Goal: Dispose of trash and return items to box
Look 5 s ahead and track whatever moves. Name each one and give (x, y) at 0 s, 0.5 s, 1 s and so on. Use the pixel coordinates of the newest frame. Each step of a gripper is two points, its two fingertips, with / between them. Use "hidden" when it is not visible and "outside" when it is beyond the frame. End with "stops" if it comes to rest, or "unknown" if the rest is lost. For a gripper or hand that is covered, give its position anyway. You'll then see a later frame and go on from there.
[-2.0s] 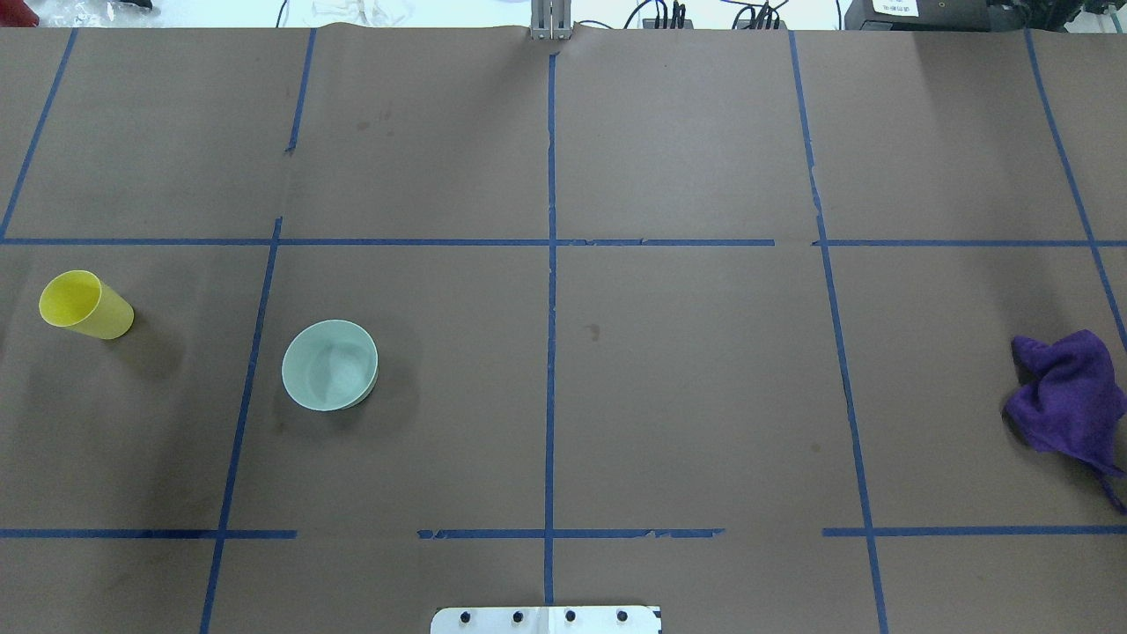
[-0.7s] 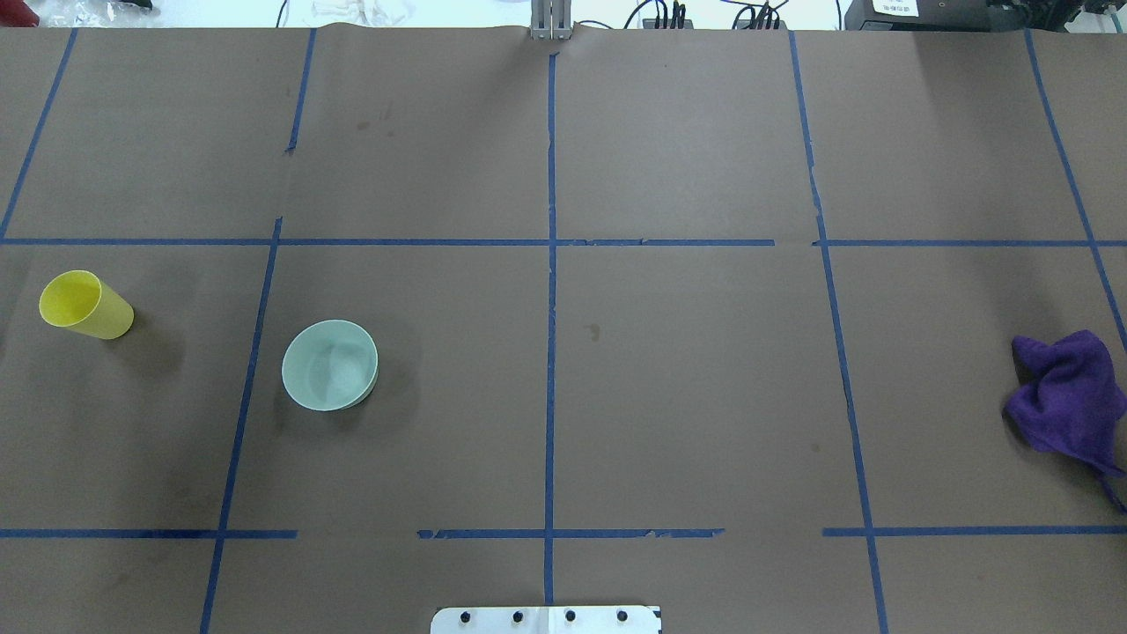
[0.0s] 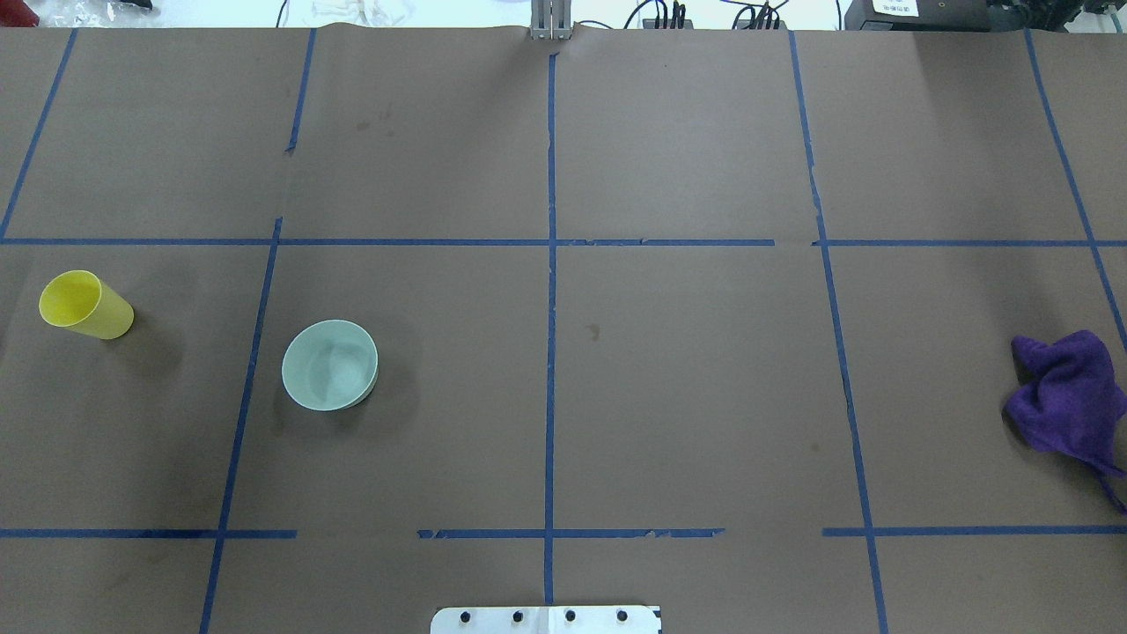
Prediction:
robot's left gripper: outside outside/(1, 274) (4, 277)/(64, 298) (23, 287)/(79, 307) (57, 299)/(85, 309) (81, 292)/(84, 293) outside outside outside outside outside
robot's right gripper: outside outside outside outside outside outside (1118, 242)/outside (1082, 250)/outside stops

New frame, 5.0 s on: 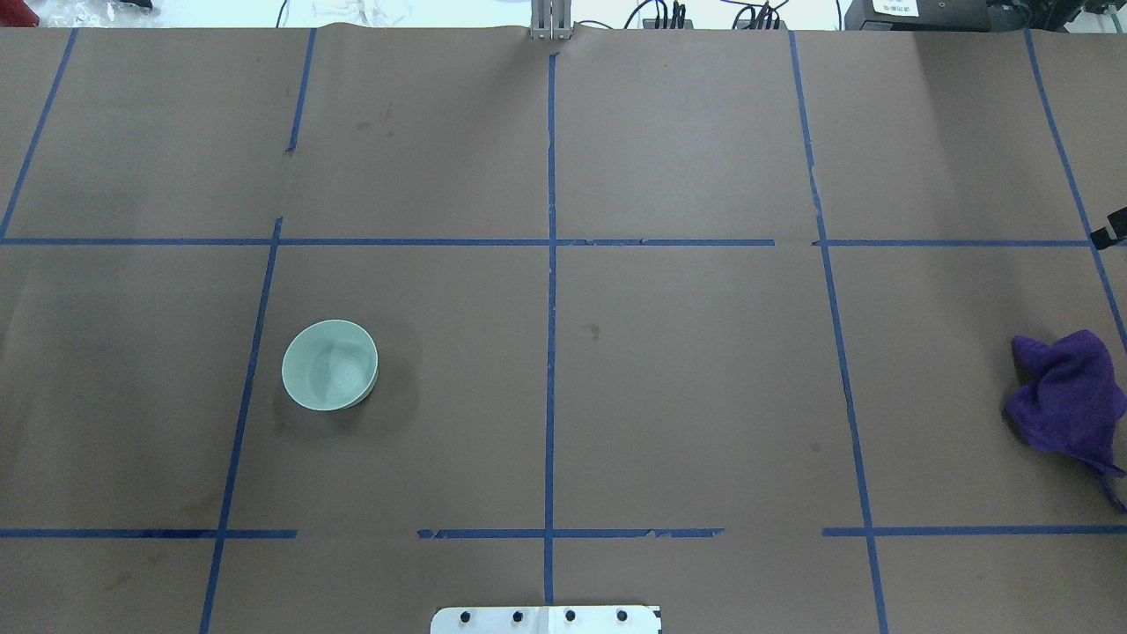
pale green bowl: (329, 365) (329, 365) (329, 365) (329, 365) (329, 365) (329, 365) (329, 365) (329, 365) (331, 362) (333, 343) (237, 220)
purple cloth: (1069, 400) (1069, 400) (1069, 400) (1069, 400) (1068, 399) (1065, 382) (1070, 325) (1105, 277) (1124, 264) hidden hidden
robot's left gripper: outside outside outside outside/(11, 192) (98, 247)/(163, 246) (206, 324)/(273, 322) (270, 357)/(333, 353) (272, 363)/(330, 359) (287, 366)/(315, 365) (296, 351)/(298, 351) (200, 227)/(202, 227)
robot's right gripper: (1081, 253)/outside (1067, 264)/(1125, 254) (1052, 297)/(1111, 295) (1047, 368)/(1107, 379) (1041, 385)/(1090, 393) (1047, 378)/(1050, 378) (1105, 312)/(1107, 312) outside outside outside outside

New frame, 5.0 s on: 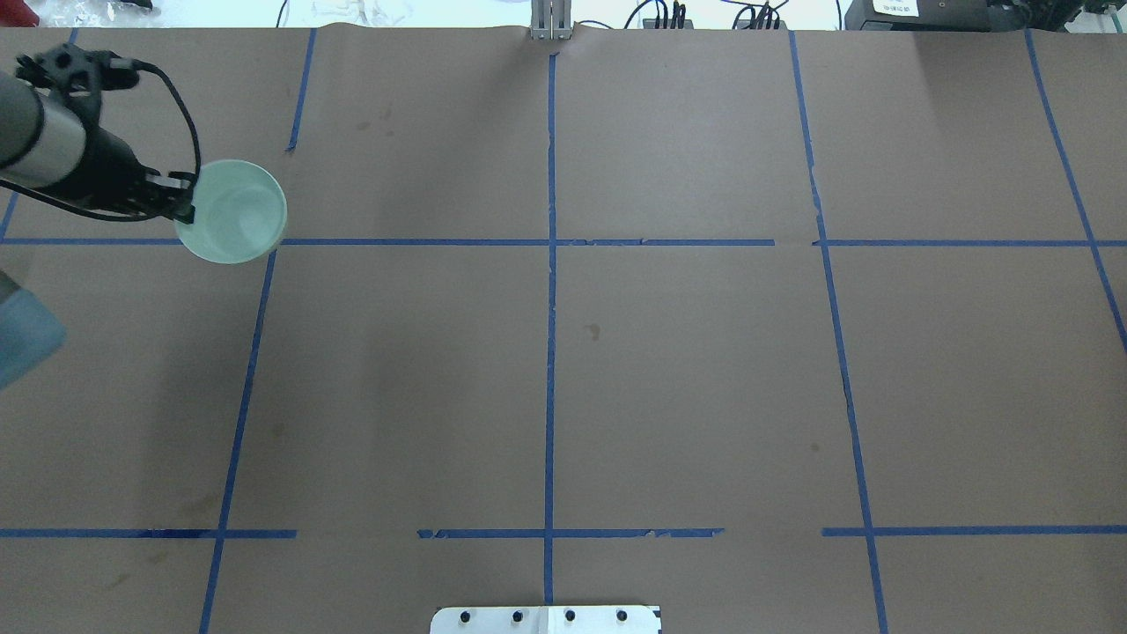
pale green bowl: (231, 211) (5, 150) hidden hidden hidden hidden hidden hidden hidden hidden hidden
robot's left gripper: (183, 217)/(185, 217) outside outside outside outside outside outside outside outside outside outside

